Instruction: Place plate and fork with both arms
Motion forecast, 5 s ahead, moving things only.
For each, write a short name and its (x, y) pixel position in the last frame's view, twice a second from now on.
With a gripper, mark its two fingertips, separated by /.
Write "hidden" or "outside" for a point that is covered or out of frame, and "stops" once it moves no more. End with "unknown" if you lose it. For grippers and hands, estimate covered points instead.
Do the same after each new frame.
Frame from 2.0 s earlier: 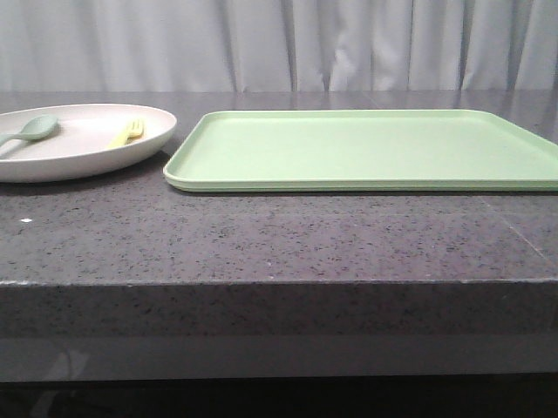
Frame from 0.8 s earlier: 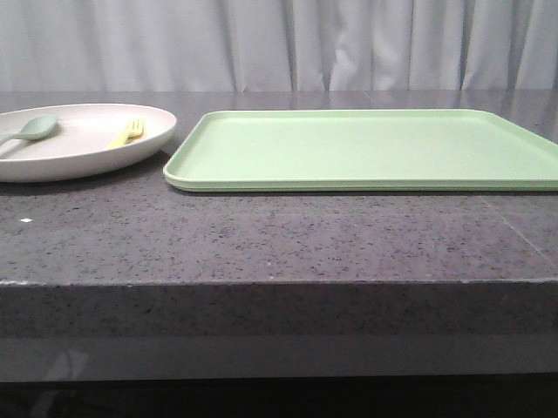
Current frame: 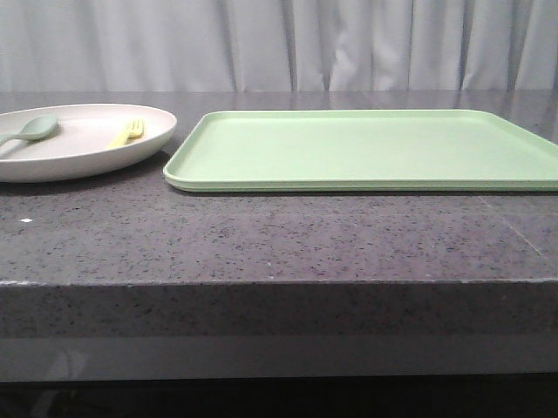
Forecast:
pale pink plate: (73, 142) (73, 142) (73, 142) (73, 142) (73, 142) (73, 142) (73, 142) (73, 142) (73, 142) (76, 134) (80, 68)
yellow plastic fork: (125, 135) (125, 135) (125, 135) (125, 135) (125, 135) (125, 135) (125, 135) (125, 135) (125, 135) (129, 125) (135, 56)
grey-green spoon: (28, 132) (28, 132) (28, 132) (28, 132) (28, 132) (28, 132) (28, 132) (28, 132) (28, 132) (31, 126) (33, 64)

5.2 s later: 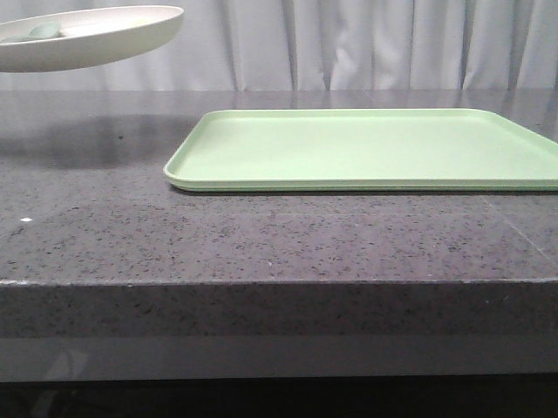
pale pink plate: (82, 39) (209, 46) (332, 80) (341, 107) (349, 134) stops
yellow plastic fork: (137, 26) (263, 43) (376, 80) (384, 107) (390, 133) stops
grey-green spoon: (33, 36) (164, 39) (273, 74) (282, 100) (289, 126) stops
robot's left gripper: outside (121, 58)/(124, 57) (237, 95)/(239, 94) (256, 136)/(258, 134) (249, 141)/(261, 135) (230, 87)/(257, 76) outside outside outside stops

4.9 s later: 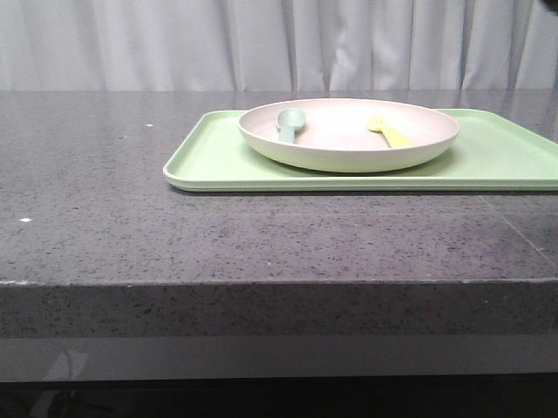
yellow plastic fork: (391, 134) (391, 134) (391, 134) (391, 134) (391, 134) (394, 127) (398, 109) (432, 102) (475, 119) (493, 135) (496, 142)
robot's right gripper: outside (443, 43)/(480, 41) (412, 74)/(447, 73) (397, 112)/(429, 113) (385, 131)/(416, 133) (388, 136)/(403, 137) (395, 109)/(410, 111) (467, 80)/(483, 82) (495, 111)/(511, 113) (492, 135)/(508, 136) (490, 133)/(526, 135)

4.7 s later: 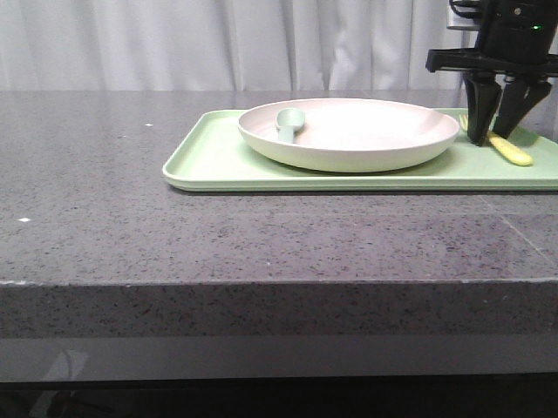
robot's right gripper: (489, 141)/(513, 143) (498, 77)/(536, 78) outside outside outside outside outside stops

